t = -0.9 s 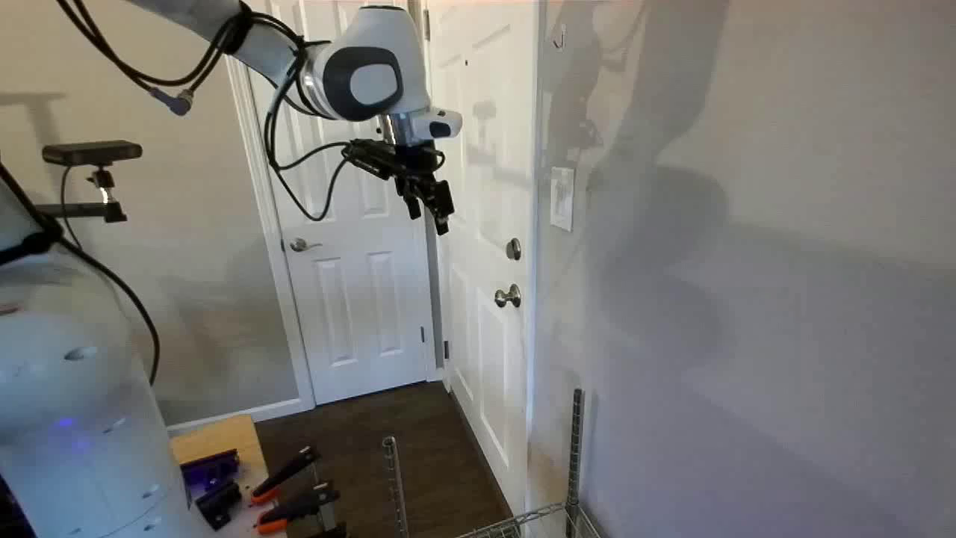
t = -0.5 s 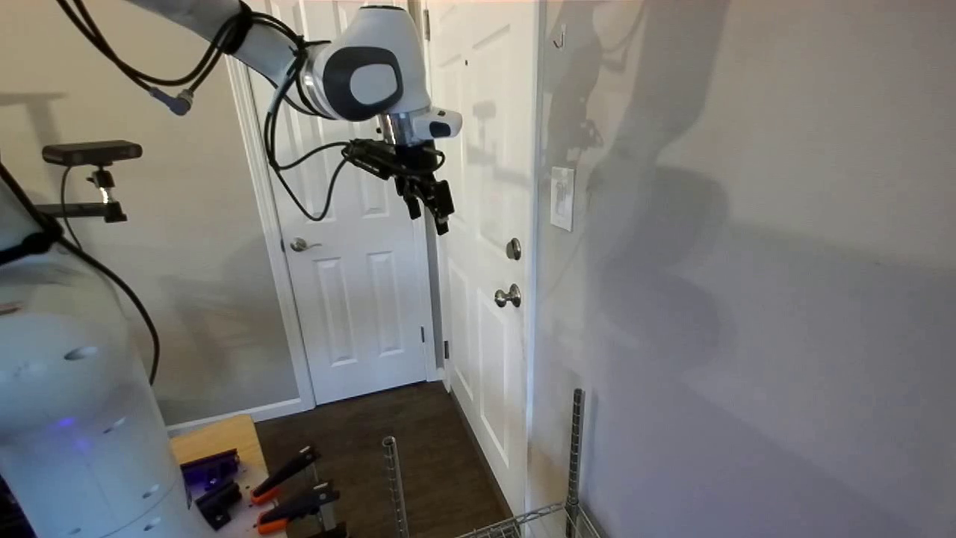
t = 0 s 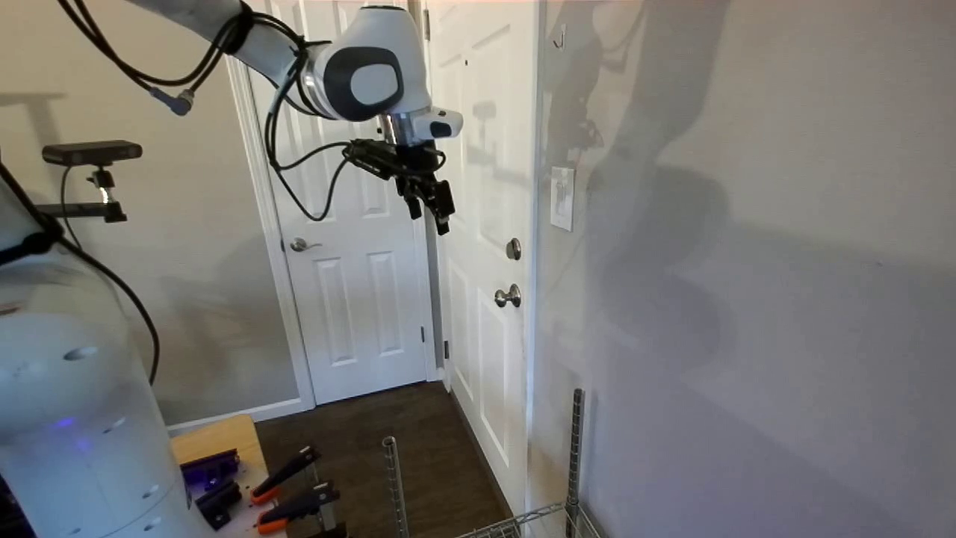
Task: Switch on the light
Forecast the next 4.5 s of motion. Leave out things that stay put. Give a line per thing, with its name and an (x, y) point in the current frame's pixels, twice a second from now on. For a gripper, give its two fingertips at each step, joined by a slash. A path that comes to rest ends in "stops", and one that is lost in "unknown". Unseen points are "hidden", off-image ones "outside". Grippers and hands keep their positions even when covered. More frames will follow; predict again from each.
gripper: (443, 233)/(419, 219) (463, 232)/(438, 218) (494, 232)/(468, 222) (515, 219)/(489, 210) (536, 207)/(510, 199) (553, 198)/(526, 192) (555, 197)/(530, 191) (556, 194)/(531, 188) (556, 192)/(532, 186) (532, 211)/(512, 199)

